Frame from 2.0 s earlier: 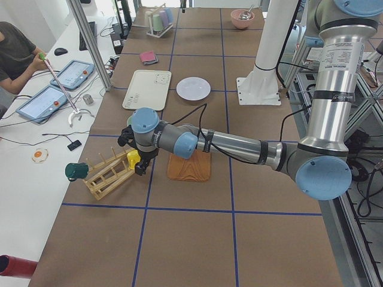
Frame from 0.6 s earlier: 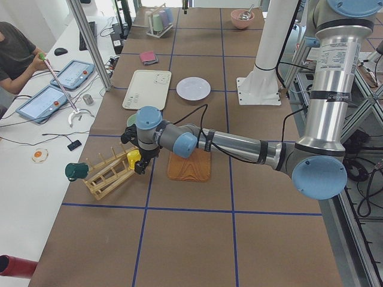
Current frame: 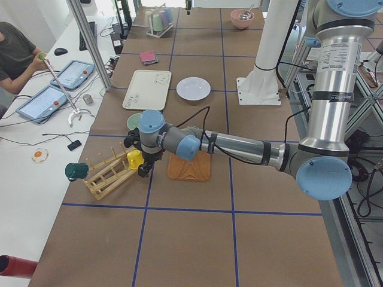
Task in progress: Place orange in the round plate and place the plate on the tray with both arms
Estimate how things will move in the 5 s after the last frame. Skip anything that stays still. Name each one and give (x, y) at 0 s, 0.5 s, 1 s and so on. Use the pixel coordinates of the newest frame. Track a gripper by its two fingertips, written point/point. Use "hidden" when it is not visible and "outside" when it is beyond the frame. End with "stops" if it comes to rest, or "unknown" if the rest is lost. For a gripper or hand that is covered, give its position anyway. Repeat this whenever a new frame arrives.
orange: hidden hidden hidden (184, 148) (184, 148) (184, 148) (184, 148) (184, 148) (184, 148) (184, 148) (184, 138)
robot's left gripper: (146, 175)/(158, 160) (148, 176)/(160, 161) (149, 174)/(161, 159) (159, 155)/(168, 141) (172, 149)/(180, 136) (177, 149)/(186, 137) (179, 152)/(187, 140) (179, 153)/(187, 141) (178, 152)/(187, 141) (178, 155)/(187, 144) (183, 150)/(189, 140)

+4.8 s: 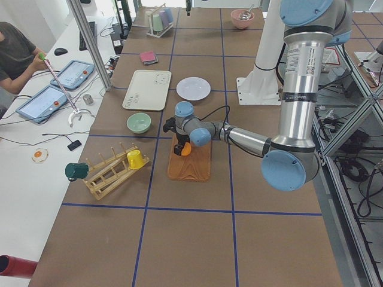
orange: (184, 148) (185, 122) (187, 95) (190, 88) (193, 87) (195, 87) (194, 88) hidden hidden hidden (194, 88)
robot's left gripper: (179, 155)/(188, 144) (183, 135)/(187, 125) (183, 101)/(185, 90) (188, 89)/(189, 81) (192, 92)/(194, 84) (192, 93)/(194, 85) (190, 92)/(193, 82) (185, 102)/(190, 92) (164, 124)/(173, 114) (155, 139)/(166, 128) (154, 140)/(166, 130)
robot's right gripper: (189, 16)/(188, 12) (189, 16)/(187, 11) (189, 16)/(187, 12) (188, 19)/(186, 15) (188, 23)/(185, 19) (186, 26)/(183, 22) (186, 30)/(183, 26) (185, 38)/(184, 36) (187, 57)/(189, 56) (189, 66)/(194, 69) (191, 63)/(196, 70)

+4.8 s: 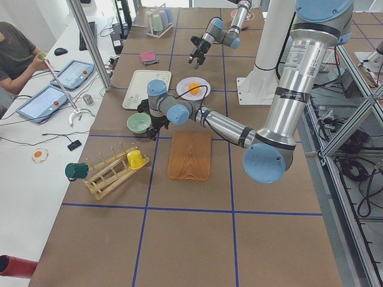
orange: (194, 88) (194, 88) (194, 88) (194, 88) (194, 88) (193, 88) (191, 87) (190, 86) (186, 87) (178, 85) (165, 81)
white round plate: (193, 88) (193, 88) (193, 88) (193, 88) (193, 88) (193, 88) (192, 87) (191, 87) (190, 86) (182, 84) (170, 81)
robot's right gripper: (189, 64)/(195, 69) (192, 64)/(197, 71) (194, 69)/(199, 74) (193, 70)/(198, 75) (192, 71)/(197, 77) (192, 73)/(196, 78) (193, 77)/(196, 80) (195, 79)/(196, 80) (194, 77)/(194, 78) (188, 71)/(189, 72) (178, 67)/(178, 68)

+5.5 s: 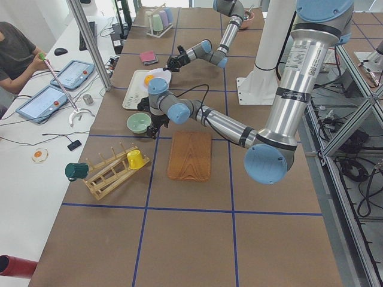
orange: (150, 81) (147, 83) stops
white round plate: (156, 81) (153, 83) (151, 86) stops
robot's left gripper: (154, 138)/(166, 128) (154, 138)/(166, 128) (154, 138)/(166, 128) (154, 139)/(166, 128) (154, 139)/(166, 128) (154, 138)/(166, 128) (152, 138)/(164, 128) (149, 139)/(161, 129) (137, 157)/(152, 145) (132, 181)/(146, 166) (136, 188)/(149, 171)
robot's right gripper: (163, 71)/(163, 71) (159, 75)/(159, 75) (158, 76)/(158, 77) (155, 72)/(160, 78) (166, 63)/(171, 71) (181, 57)/(184, 63) (185, 60)/(185, 59) (180, 44)/(177, 39) (182, 21)/(177, 16) (190, 10)/(184, 6) (191, 8)/(186, 5)

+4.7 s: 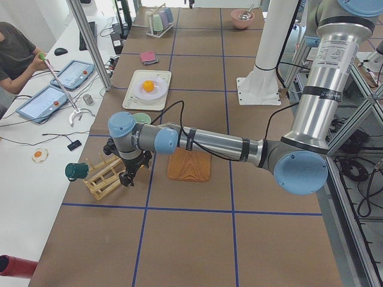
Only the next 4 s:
robot's left gripper: (133, 185)/(146, 169) (138, 189)/(150, 172) (149, 199)/(160, 181) (154, 200)/(165, 182) (155, 196)/(165, 177) (164, 192)/(173, 173) (180, 191)/(188, 172) (184, 191)/(189, 171) (176, 188)/(181, 167)

